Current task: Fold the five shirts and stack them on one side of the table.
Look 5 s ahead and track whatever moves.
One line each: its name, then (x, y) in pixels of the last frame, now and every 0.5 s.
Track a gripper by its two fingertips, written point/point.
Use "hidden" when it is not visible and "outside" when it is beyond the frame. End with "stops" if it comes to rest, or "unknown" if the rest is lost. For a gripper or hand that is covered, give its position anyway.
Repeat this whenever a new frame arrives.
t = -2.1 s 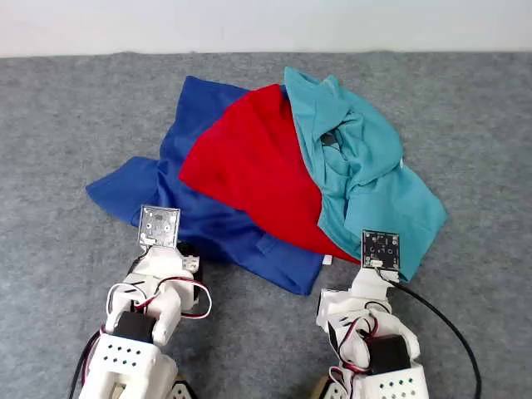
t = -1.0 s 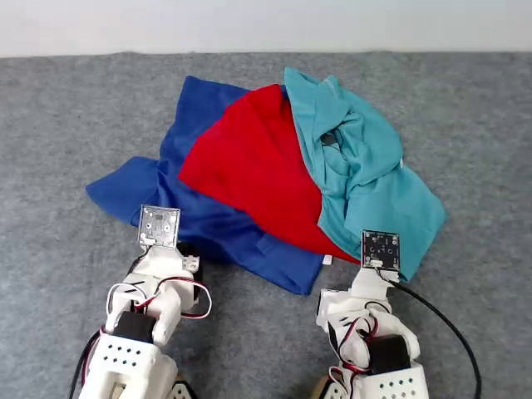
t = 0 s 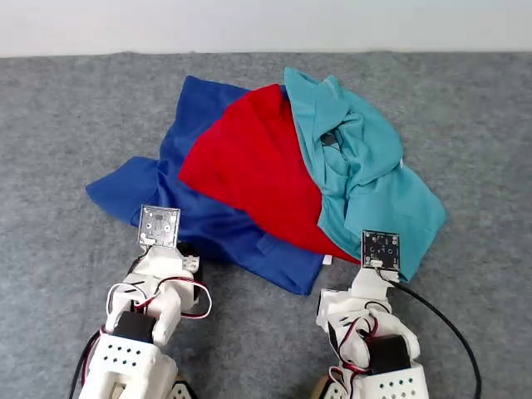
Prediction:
dark blue shirt: (216, 186) (216, 186) (216, 186) (216, 186) (216, 186) (216, 186) (216, 186) (216, 185) (202, 172) (113, 155) (29, 167)
red shirt: (268, 172) (268, 172) (268, 172) (268, 172) (268, 172) (268, 172) (268, 172) (270, 172) (270, 165) (175, 149) (93, 162)
teal printed shirt: (366, 175) (366, 175) (366, 175) (366, 175) (366, 175) (366, 175) (366, 175) (366, 175) (364, 175) (338, 193) (333, 196)
left gripper: (173, 244)/(182, 245) (173, 244)/(182, 245) (176, 222)/(186, 223) (164, 182)/(175, 181) (159, 161)/(174, 164) (180, 171)/(200, 188) (199, 183)/(224, 211) (212, 198)/(238, 224) (202, 173)/(210, 180) (86, 119)/(95, 126) outside

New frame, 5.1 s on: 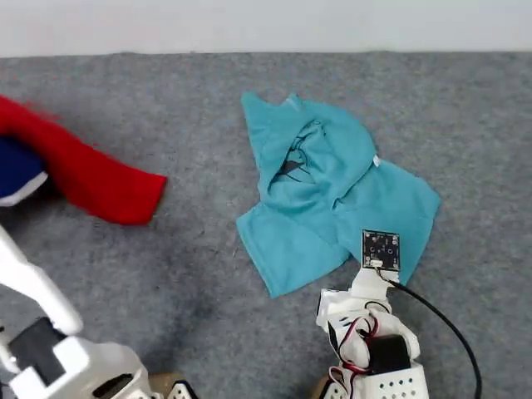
dark blue shirt: (12, 170) (27, 207) (36, 231) (35, 237) stops
left gripper: outside outside outside outside outside (36, 256)/(47, 257) (54, 279)/(65, 281) (58, 285)/(69, 287) (61, 288)/(72, 290) stops
right gripper: (367, 287)/(357, 287) (367, 287)/(357, 287) (367, 287)/(357, 287) (367, 287)/(357, 287) (367, 287)/(357, 287) (366, 287)/(357, 287) (358, 267)/(349, 269) (332, 264)/(318, 273) (301, 267)/(283, 285) (280, 262)/(260, 282) (265, 266)/(255, 276)

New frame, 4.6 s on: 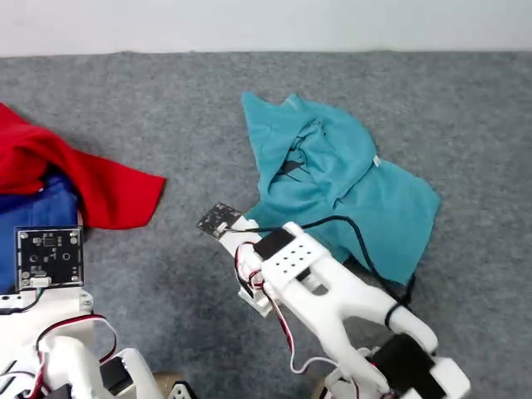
teal printed shirt: (333, 196) (333, 196) (332, 198) (324, 170) (343, 193) (357, 213) (354, 217) (350, 221) (349, 223) stops
left gripper: (61, 288)/(72, 290) (63, 286)/(74, 288) (63, 286)/(74, 288) (63, 286)/(74, 288) (67, 289)/(79, 290) (83, 285)/(95, 287) (147, 254)/(159, 262) (210, 224)/(224, 236) (248, 203)/(263, 221) (260, 198)/(277, 220) (268, 198)/(284, 220)
right gripper: (276, 260)/(256, 281) (263, 268)/(255, 274) (258, 264)/(251, 271) (320, 208)/(312, 216) (411, 215)/(400, 223) (481, 223)/(468, 231) (466, 236)/(454, 244) (451, 248)/(440, 257) (443, 255)/(433, 263) (437, 257)/(427, 265) (435, 259)/(425, 267)

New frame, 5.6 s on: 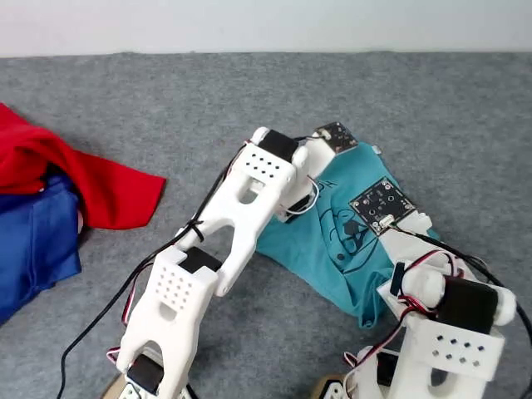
teal printed shirt: (348, 224) (348, 224) (348, 224) (350, 226) (356, 225) (360, 215) (359, 203) (347, 195) (316, 204) (295, 225) (288, 250)
left gripper: (278, 199)/(292, 216) (271, 201)/(288, 222) (267, 212)/(283, 235) (275, 224)/(283, 234) (275, 190)/(282, 197) (242, 164)/(250, 171) (205, 131)/(215, 138) (167, 93)/(181, 99) (113, 111)/(134, 117) (66, 150)/(91, 156) (46, 176)/(71, 182)
right gripper: (435, 259)/(425, 267) (435, 259)/(425, 267) (435, 259)/(425, 267) (435, 259)/(425, 267) (437, 256)/(427, 264) (468, 242)/(457, 250) (503, 210)/(492, 217) (529, 167)/(517, 175) (530, 181)/(523, 191) outside outside

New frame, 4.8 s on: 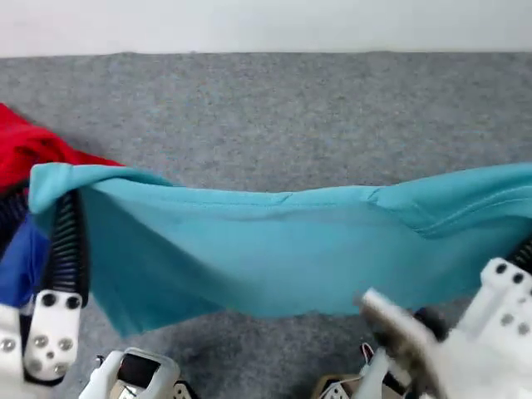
teal printed shirt: (287, 243) (291, 260) (292, 255) (298, 254) (305, 249) (307, 235) (310, 220) (319, 202) (322, 181) (324, 191) (325, 211)
left gripper: (40, 181)/(66, 188) (54, 168)/(79, 173) (48, 178)/(72, 183) (78, 171)/(99, 177) (126, 153)/(142, 160) (161, 126)/(174, 133) (173, 100)/(185, 106) (192, 84)/(202, 91) (199, 70)/(209, 76) (198, 105)/(207, 112) (196, 156)/(204, 162)
right gripper: outside outside outside outside (516, 171)/(505, 181) (483, 127)/(468, 137) (468, 95)/(454, 105) (467, 62)/(454, 71) (467, 34)/(454, 43) (457, 72)/(445, 80) (447, 142)/(437, 149)

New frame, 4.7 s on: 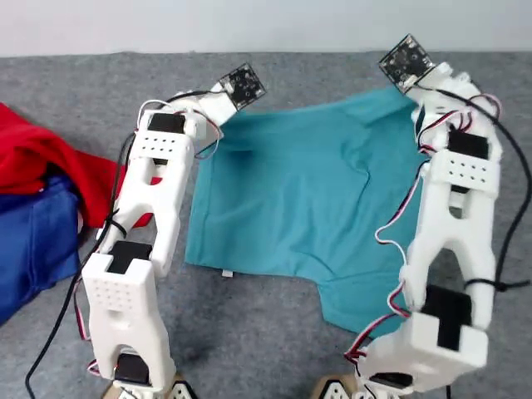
teal printed shirt: (324, 203) (326, 216) (328, 229) (328, 237) (327, 240) stops
left gripper: (196, 135)/(205, 141) (195, 170)/(204, 176) (195, 205)/(203, 210) (192, 226)/(200, 231) (187, 239)/(195, 243) (184, 242)/(195, 248) (182, 240)/(200, 248) (181, 238)/(204, 248) (183, 226)/(209, 237) (187, 197)/(212, 206) (191, 186)/(212, 195)
right gripper: (451, 105)/(440, 111) (445, 167)/(435, 174) (439, 229)/(429, 236) (433, 266)/(423, 272) (427, 286)/(417, 292) (425, 293)/(414, 299) (428, 292)/(414, 298) (430, 291)/(414, 297) (435, 274)/(414, 283) (427, 232)/(400, 238) (427, 223)/(399, 224)

